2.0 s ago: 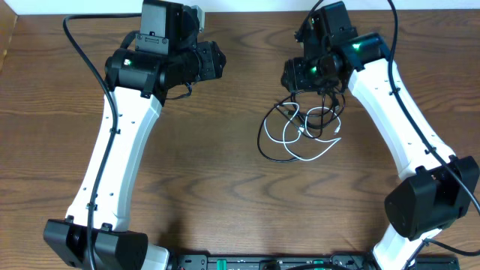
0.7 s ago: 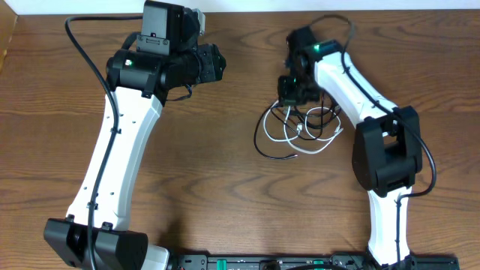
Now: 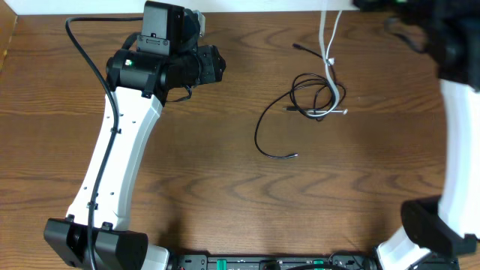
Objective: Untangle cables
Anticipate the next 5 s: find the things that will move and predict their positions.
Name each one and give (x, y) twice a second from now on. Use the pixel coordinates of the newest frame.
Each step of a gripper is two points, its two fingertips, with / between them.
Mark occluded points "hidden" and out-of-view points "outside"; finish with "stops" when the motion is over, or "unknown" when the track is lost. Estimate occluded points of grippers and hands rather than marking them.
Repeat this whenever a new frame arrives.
white cable: (329, 64) (366, 52) (372, 53) (396, 68) (428, 82) (412, 73) (396, 64) (397, 64) (395, 64) (390, 67) (380, 75)
long black cable: (295, 110) (296, 106) (298, 108) (299, 110) (299, 110) (299, 110) (299, 110) (299, 110) (299, 110) (297, 110) (281, 114)
short black cable: (320, 85) (346, 76) (354, 88) (349, 107) (349, 106) (349, 106) (349, 106) (349, 106) (349, 106) (349, 106) (333, 106)
robot's left gripper: (207, 67)/(224, 64) (207, 67)/(224, 65) (234, 65)/(253, 65) (268, 77)/(285, 78) (277, 83)/(293, 86) (281, 82)/(298, 86) (331, 91)/(346, 93) (346, 106)/(359, 106) (344, 109)/(356, 110) (341, 113)/(346, 114) (312, 117)/(313, 117)
robot's right gripper: outside outside outside outside outside outside outside outside outside outside (422, 12)/(422, 12)

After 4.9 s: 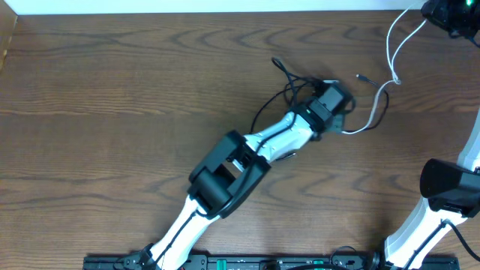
white cable: (389, 73) (353, 75) (335, 83) (318, 88) (300, 80) (295, 78) (294, 78) (297, 76) (350, 61) (438, 54) (465, 66)
long black cable: (289, 111) (259, 120) (263, 121) (267, 122) (267, 122) (267, 122) (267, 122) (268, 123) (271, 125) stops
short black cable: (345, 105) (299, 110) stops
robot's left gripper: (327, 117)/(328, 117) (286, 87)/(288, 87) (287, 83)/(289, 84) (289, 59)/(291, 59) (286, 38)/(287, 37) (277, 34)/(278, 33) (276, 33)/(277, 33) (264, 35)/(265, 34) (241, 61)/(266, 44) (235, 70)/(264, 60) (235, 69)/(264, 61)
robot's right gripper: (423, 9)/(423, 9) (392, 22)/(392, 22) (358, 43)/(358, 43) (322, 58)/(323, 58) (302, 54)/(303, 54) (295, 58)/(297, 56) (287, 82)/(293, 78) (296, 80)/(296, 80) (385, 1)/(385, 1) outside outside

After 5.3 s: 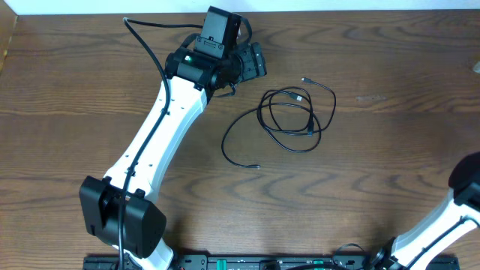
white cable: (478, 66) (472, 52) stops
long black cable: (271, 125) (271, 125) (271, 125) (271, 125) (271, 125) (271, 125) (271, 126) (270, 126) (269, 124) (256, 110) (236, 89)
robot's left gripper: (234, 70)/(264, 61) (234, 70)/(264, 62) (235, 70)/(264, 63) (228, 90)/(258, 90) (242, 107)/(261, 107) (249, 112)/(259, 110) (255, 115)/(264, 114) (254, 119)/(260, 118) (258, 114)/(259, 114) (259, 70)/(260, 70) (229, 30)/(230, 30)
robot's right gripper: outside outside (450, 24)/(474, 45) (350, 36)/(377, 45) (337, 47)/(366, 51) (339, 48)/(366, 52) (339, 48)/(365, 52) (339, 49)/(365, 53) (339, 49)/(365, 53) (327, 56)/(354, 57) (307, 59)/(330, 57)

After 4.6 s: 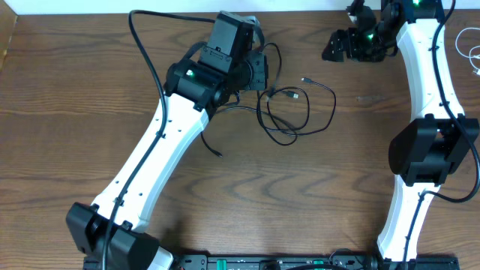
long black cable: (253, 107) (231, 84) (209, 71) (202, 78) (196, 85) (199, 93) (204, 101) (205, 109) (186, 116) (173, 122) (180, 124)
short black cable: (297, 111) (296, 111) (287, 112) (287, 111) (287, 111) (302, 105) (321, 99) (336, 93) (337, 92) (335, 90) (324, 87)
robot's left gripper: (258, 66)/(260, 66) (216, 19)/(217, 19) outside outside outside (155, 21)/(156, 20) (153, 40)/(154, 39) (133, 60)/(134, 59) (57, 91)/(59, 89) (55, 96)/(56, 95) (116, 82)/(117, 81)
robot's right gripper: (322, 56)/(348, 57) (302, 61)/(325, 58) (270, 78)/(292, 71) (257, 89)/(278, 84) (262, 92)/(278, 92) (258, 99)/(265, 100) (268, 94)/(268, 94) (329, 79)/(329, 79) (325, 79)/(325, 79) (310, 77)/(310, 77) (269, 80)/(283, 82)

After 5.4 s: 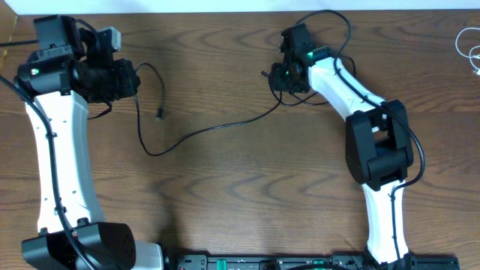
long black cable: (186, 126) (187, 125) (187, 124) (188, 125) (197, 128) (195, 122) (197, 110) (224, 109) (231, 108) (233, 105) (233, 103)
robot's left gripper: (138, 81)/(140, 81) (140, 83)/(142, 82) (141, 83)/(142, 83) (141, 83)/(142, 83) (141, 83)/(142, 83) (142, 83)/(143, 83) (170, 71)/(171, 71) (224, 70)/(224, 69) (233, 70)/(234, 68) (241, 70)/(246, 66) (242, 66)/(247, 62)
robot's right gripper: (271, 84)/(282, 86) (273, 84)/(280, 83) (276, 88)/(279, 88) (282, 91)/(282, 91) (299, 86)/(299, 86) (283, 88)/(283, 88) (227, 73)/(227, 73) (223, 62)/(223, 62) (226, 59)/(226, 59) (232, 54)/(232, 54) (233, 51)/(233, 51)

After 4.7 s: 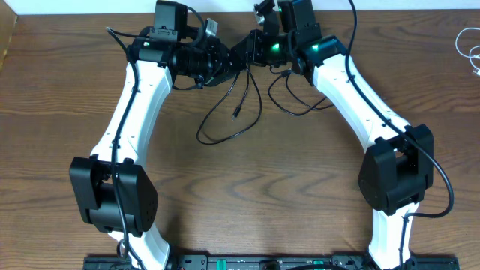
long black cable: (233, 104) (231, 102) (226, 100) (221, 103) (223, 102) (223, 102) (222, 104) (221, 109) (223, 116) (223, 121) (222, 121)
robot's left gripper: (241, 69)/(246, 65) (245, 66)/(250, 62) (254, 64)/(255, 63) (247, 69)/(248, 68) (222, 69)/(223, 68) (177, 76)/(178, 75) (177, 80)/(178, 79) stops
robot's right gripper: (232, 53)/(232, 53) (234, 49)/(234, 49) (237, 48)/(237, 48) (243, 59)/(250, 61) (248, 76)/(261, 76) (237, 89)/(246, 89) (240, 94)/(248, 94) (248, 106)/(248, 106) (263, 99)/(265, 99) (257, 112)/(273, 110) (254, 118)/(270, 116)

